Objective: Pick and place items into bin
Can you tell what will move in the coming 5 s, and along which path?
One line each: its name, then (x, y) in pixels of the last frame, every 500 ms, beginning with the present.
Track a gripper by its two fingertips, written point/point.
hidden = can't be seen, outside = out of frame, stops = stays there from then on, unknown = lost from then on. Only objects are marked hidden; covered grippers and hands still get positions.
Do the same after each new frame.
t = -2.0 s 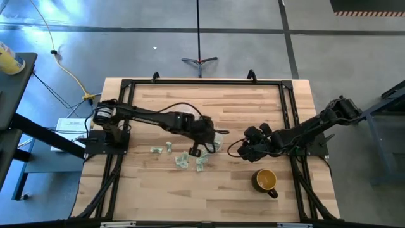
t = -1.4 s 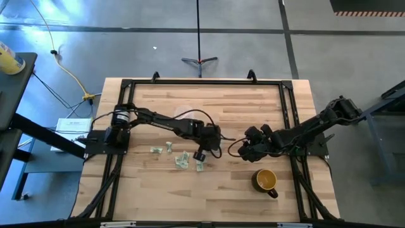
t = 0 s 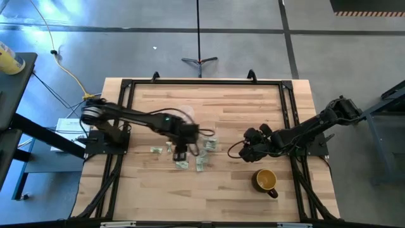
robot's left gripper: (186, 143)/(186, 150) (159, 147)/(159, 154) (156, 149)/(156, 155) (158, 146)/(158, 152) (159, 141)/(159, 147) (157, 141)/(160, 146) (156, 145)/(156, 151) (156, 145)/(156, 148) (185, 135)/(185, 136) (210, 139)/(210, 140) (212, 141)/(211, 143)
robot's right gripper: (243, 142)/(248, 137) (241, 139)/(245, 134) (239, 138)/(243, 134) (239, 136)/(244, 131) (239, 135)/(244, 131) (239, 133)/(243, 129) (238, 134)/(243, 129) (239, 133)/(243, 129) (238, 137)/(243, 133) (242, 142)/(247, 137) (245, 142)/(250, 137)

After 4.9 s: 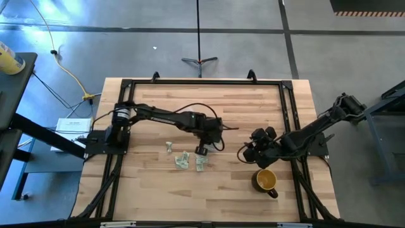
robot's left gripper: (212, 140)/(212, 142) (211, 138)/(210, 141) (194, 131)/(193, 138) (168, 144)/(174, 149) (165, 145)/(172, 148) (165, 146)/(171, 147) (171, 145)/(172, 146) (211, 136)/(211, 137) (213, 140)/(213, 142) (213, 140)/(213, 143) (215, 134)/(215, 143)
robot's right gripper: (245, 142)/(249, 138) (246, 141)/(250, 137) (247, 140)/(252, 136) (246, 138)/(251, 134) (246, 134)/(251, 130) (246, 133)/(251, 129) (245, 133)/(251, 129) (245, 133)/(250, 129) (247, 132)/(253, 129) stops

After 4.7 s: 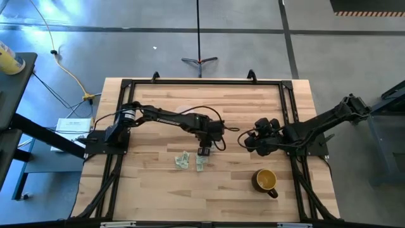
robot's left gripper: (210, 139)/(209, 145) (213, 132)/(212, 141) (193, 138)/(196, 144) (182, 154)/(188, 157) (186, 156)/(191, 158) (184, 154)/(190, 155) (182, 156)/(187, 158) (185, 150)/(186, 151) (219, 138)/(219, 139) (214, 141)/(215, 142) (212, 145)/(213, 148)
robot's right gripper: (248, 132)/(253, 128) (249, 132)/(254, 128) (252, 135)/(257, 132) (248, 136)/(252, 131) (252, 134)/(256, 129) (252, 133)/(256, 128) (252, 133)/(256, 128) (252, 131)/(256, 126) (263, 125)/(267, 120) (266, 123)/(270, 119) (265, 122)/(270, 118)

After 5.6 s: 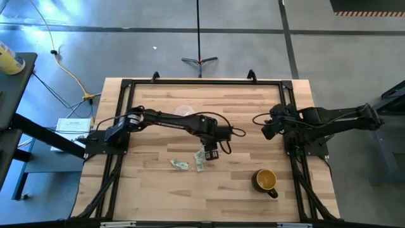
robot's left gripper: (211, 141)/(212, 147) (191, 167)/(190, 174) (183, 166)/(183, 174) (179, 162)/(178, 169) (184, 160)/(183, 166) (185, 166)/(184, 173) (180, 165)/(178, 174) (181, 166)/(178, 174) (185, 159)/(184, 160) (211, 136)/(211, 137) (213, 142)/(213, 144)
robot's right gripper: (265, 121)/(270, 117) (265, 122)/(270, 117) (262, 123)/(266, 118) (262, 122)/(266, 117) (259, 125)/(263, 121) (258, 127)/(262, 122) (257, 126)/(262, 121) (257, 126)/(262, 121) (257, 126)/(262, 121) (261, 126)/(266, 122) (265, 125)/(270, 120)

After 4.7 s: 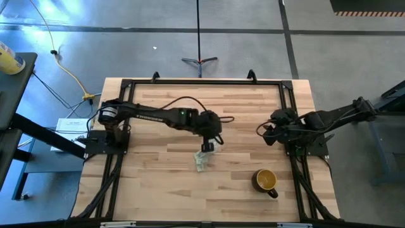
robot's left gripper: (217, 135)/(217, 136) (213, 143)/(213, 144) (214, 143)/(215, 145) (212, 139)/(212, 143) (205, 137)/(205, 139) (201, 134)/(202, 136) (205, 140)/(206, 142) (209, 142)/(209, 143) (210, 142)/(210, 143) (207, 139)/(207, 141) (209, 136)/(209, 140)

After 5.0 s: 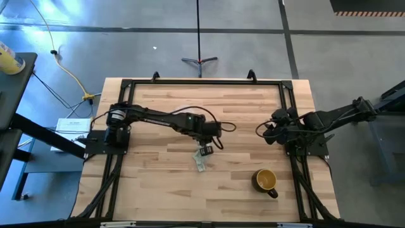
green packet 6: (201, 160) hidden hidden hidden hidden hidden hidden hidden hidden hidden (203, 144)
robot's left gripper: (209, 136)/(209, 140) (208, 155)/(209, 160) (205, 163)/(209, 173) (202, 159)/(206, 168) (202, 156)/(205, 161) (203, 165)/(203, 166) (212, 147)/(212, 148) (207, 143)/(207, 144) (207, 143)/(207, 145) (204, 138)/(204, 147) (197, 144)/(199, 153)

